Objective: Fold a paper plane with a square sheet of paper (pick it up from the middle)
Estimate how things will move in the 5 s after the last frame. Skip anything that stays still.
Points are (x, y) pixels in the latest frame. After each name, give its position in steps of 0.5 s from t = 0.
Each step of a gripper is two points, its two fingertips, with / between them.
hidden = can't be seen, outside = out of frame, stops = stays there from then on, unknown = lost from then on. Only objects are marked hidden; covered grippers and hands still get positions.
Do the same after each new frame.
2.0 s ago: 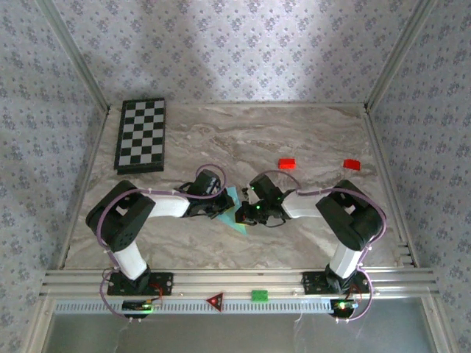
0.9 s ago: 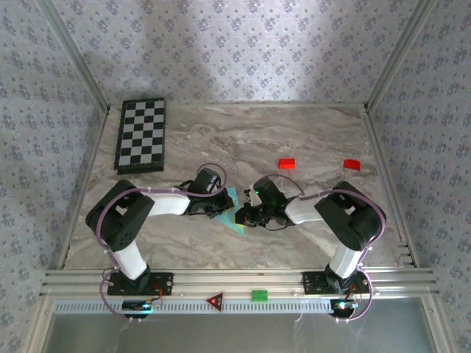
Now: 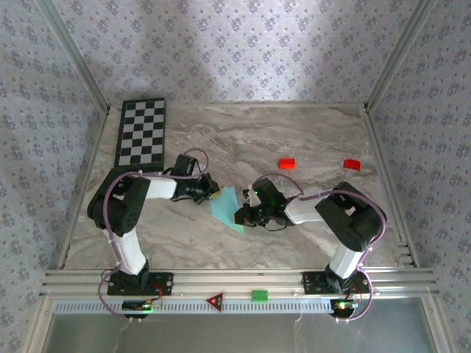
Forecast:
robot's left gripper: (219, 191)/(219, 191) (211, 185)/(212, 184) (227, 192)/(227, 192) (230, 203)/(230, 203) (230, 203)/(230, 203) (230, 203)/(231, 203) (231, 203)/(231, 203) (231, 203)/(231, 203) (231, 203)/(231, 203) (233, 201)/(233, 201) (237, 214)/(237, 214)
robot's right gripper: (235, 222)/(235, 222) (236, 224)/(236, 224) (236, 225)/(237, 225) (237, 224)/(237, 224) (230, 217)/(230, 217) (235, 225)/(236, 225) (240, 231)/(241, 231) (249, 238)/(249, 238) (240, 223)/(240, 223) stops

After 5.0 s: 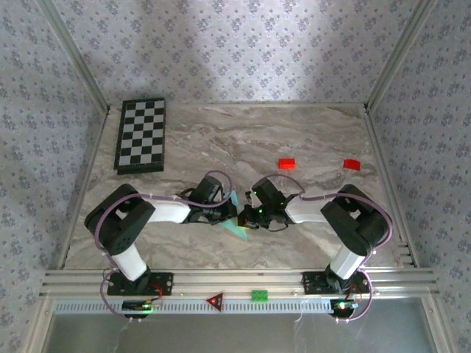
robot's left gripper: (237, 214)/(237, 214) (236, 213)/(236, 213) (234, 215)/(234, 215) (224, 200)/(224, 200) (216, 192)/(216, 192) (212, 192)/(212, 192) (224, 200)/(224, 200) (224, 207)/(224, 206) (226, 205)/(226, 205) stops
robot's right gripper: (239, 225)/(239, 225) (239, 225)/(239, 225) (238, 225)/(239, 225) (238, 225)/(239, 225) (238, 225)/(239, 225) (241, 228)/(242, 228) (251, 225)/(258, 227) (249, 238)/(256, 242) (249, 238)/(256, 243) (245, 233)/(252, 237) (242, 228)/(245, 230)

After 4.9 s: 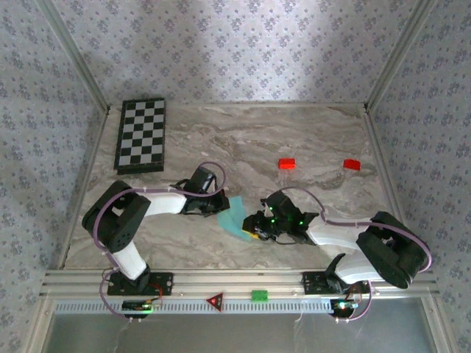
light blue folded paper: (234, 217) (238, 212) (243, 201) (251, 198) (252, 196) (256, 188) (261, 185) (260, 185) (250, 197) (242, 207) (242, 207)
robot's left gripper: (228, 207)/(228, 207) (228, 205)/(228, 205) (215, 188)/(220, 186) (196, 197)/(203, 193) (189, 203)/(197, 198) (180, 210)/(192, 203) (178, 216)/(191, 206) (176, 223)/(190, 212) (162, 223)/(177, 210) (165, 222)/(180, 211) (166, 216)/(183, 203)
robot's right gripper: (242, 228)/(246, 231) (244, 230)/(245, 230) (253, 217)/(254, 217) (258, 213)/(259, 213) (258, 214)/(259, 214) (265, 207)/(265, 207) (274, 206)/(274, 206) (275, 203)/(275, 203) (266, 205)/(267, 205) (235, 226)/(244, 221) (257, 208)/(265, 209)

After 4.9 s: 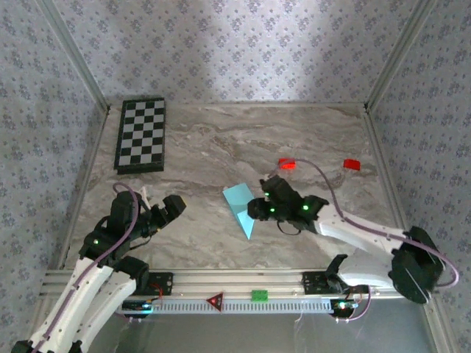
light blue folded paper: (242, 207) (242, 207) (242, 207) (243, 207) (234, 215) (235, 215) stops
robot's left gripper: (167, 217)/(183, 203) (163, 219)/(183, 207) (163, 217)/(183, 206) (166, 220)/(185, 208) (170, 226)/(187, 212) (177, 224)/(188, 215) (201, 215)/(209, 211) (224, 197)/(227, 197) (229, 197)/(229, 197) (224, 207)/(224, 207) (227, 207)/(227, 207)
robot's right gripper: (250, 209)/(259, 208) (260, 206)/(265, 208) (249, 209)/(250, 210) (242, 219)/(243, 220) (229, 224)/(231, 226) (240, 204)/(245, 206) (278, 206)/(283, 208) (272, 205)/(277, 208) (261, 209)/(267, 212) (251, 214)/(257, 217) (247, 216)/(254, 220)

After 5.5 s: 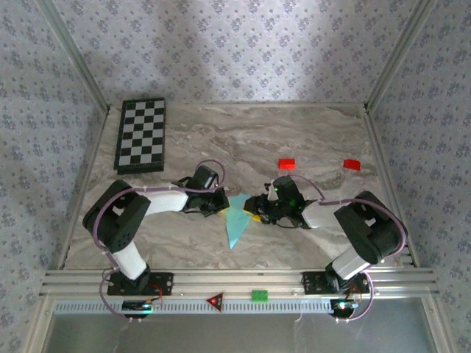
light blue folded paper: (238, 217) (239, 217) (240, 218) (241, 218) (241, 218) (244, 214) (248, 210) stops
robot's left gripper: (227, 207)/(227, 207) (228, 207)/(228, 207) (230, 208)/(230, 208) (230, 208)/(231, 208) (231, 208)/(231, 208) (229, 205)/(232, 204) (229, 212)/(235, 212) (238, 219)/(249, 225) (239, 222)/(246, 227) (237, 223)/(241, 227) (238, 223)/(242, 226)
robot's right gripper: (243, 209)/(249, 214) (243, 203)/(249, 207) (244, 204)/(249, 207) (245, 206)/(249, 209) (246, 207)/(248, 208) (248, 205)/(249, 206) (258, 204)/(259, 204) (258, 201)/(259, 201) stops

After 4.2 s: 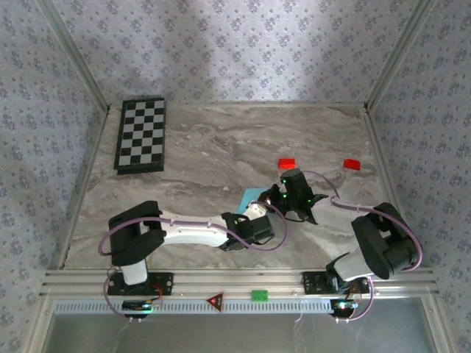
robot's right gripper: (258, 201)/(258, 201) (257, 199)/(258, 200) (257, 200)/(257, 201) (257, 201)/(257, 201) (258, 199)/(260, 202) (279, 195)/(283, 201) (277, 200)/(282, 205) (270, 199)/(276, 206) (255, 194)/(263, 202) (254, 201)/(261, 208) (253, 204)/(260, 210)

